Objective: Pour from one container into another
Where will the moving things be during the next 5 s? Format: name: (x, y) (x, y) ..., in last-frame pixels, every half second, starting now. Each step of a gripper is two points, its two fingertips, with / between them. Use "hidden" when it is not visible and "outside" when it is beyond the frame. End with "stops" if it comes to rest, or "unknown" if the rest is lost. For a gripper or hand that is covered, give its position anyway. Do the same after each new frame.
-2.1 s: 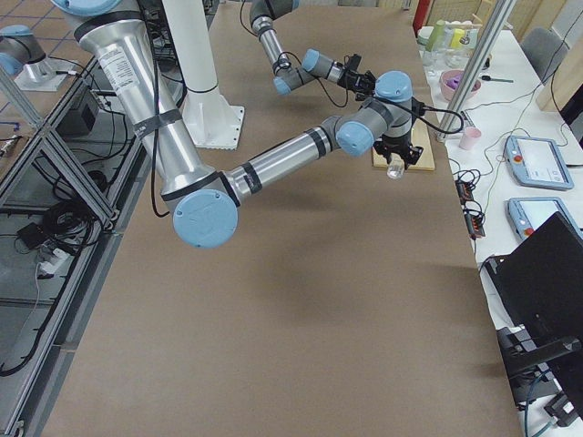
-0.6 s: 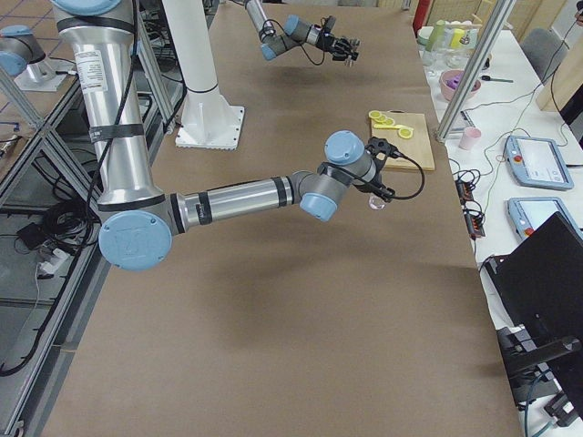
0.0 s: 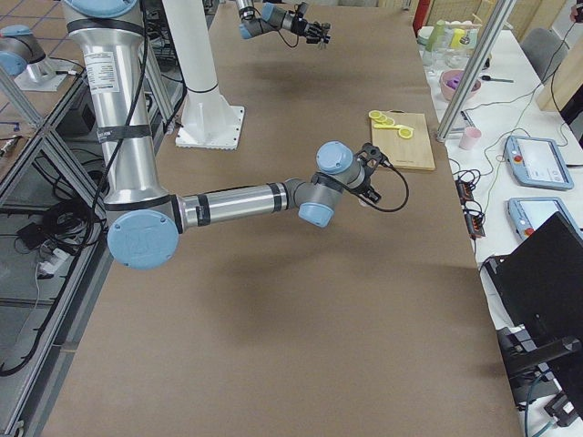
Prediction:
small clear glass cup: (365, 198) hidden hidden hidden (345, 209) stops
metal jigger: (323, 36) (319, 33) (314, 31) (313, 31) (317, 35) (318, 37) (317, 39) (316, 41) (316, 45) stops
robot's left gripper: (329, 40)/(328, 43) (318, 35)/(317, 37) (316, 32)/(315, 34) (319, 32)/(319, 34) (324, 37)/(324, 39) (322, 40)/(322, 42) (320, 42)/(320, 44) (319, 44)/(319, 46) (319, 46)/(319, 48) stops
robot's right gripper: (365, 189)/(377, 199) (359, 193)/(370, 202) (353, 197)/(363, 206) (349, 196)/(358, 204) (348, 201)/(358, 209) (347, 204)/(356, 212) (346, 203)/(355, 212) (344, 200)/(356, 211) (341, 193)/(358, 208) (343, 191)/(359, 207) (345, 189)/(362, 204)

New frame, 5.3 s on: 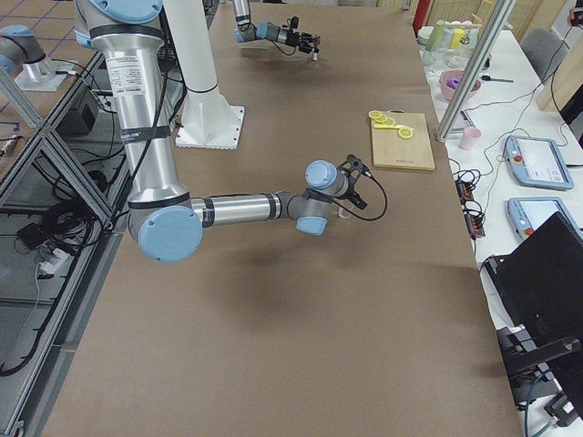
robot's left gripper: (318, 45)/(317, 52) (317, 43)/(316, 52) (316, 37)/(315, 45) (315, 26)/(314, 35) (317, 20)/(314, 30) (326, 26)/(321, 37) (342, 35)/(337, 47) (358, 42)/(353, 54) (361, 37)/(357, 49) (362, 21)/(359, 35) (366, 9)/(364, 21)
robot's right gripper: (346, 188)/(363, 203) (347, 187)/(365, 203) (354, 194)/(370, 212) (355, 215)/(368, 238) (357, 243)/(365, 269) (351, 259)/(352, 288) (347, 264)/(342, 294) (333, 270)/(326, 300) (315, 282)/(314, 313) (304, 293)/(308, 326) (304, 294)/(306, 328)

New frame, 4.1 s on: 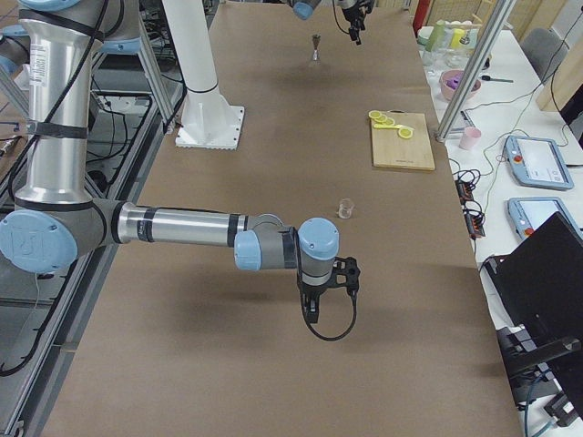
robot's left gripper: (361, 32)/(357, 45) (362, 20)/(359, 33) (366, 4)/(364, 16) outside/(350, 2) outside outside stops
robot's right gripper: (311, 285)/(311, 317) (304, 294)/(307, 327) (304, 295)/(306, 328) (308, 291)/(310, 324) (314, 287)/(317, 321) (315, 289)/(318, 322) (316, 289)/(319, 322) (321, 285)/(323, 318) (322, 287)/(323, 319) stops

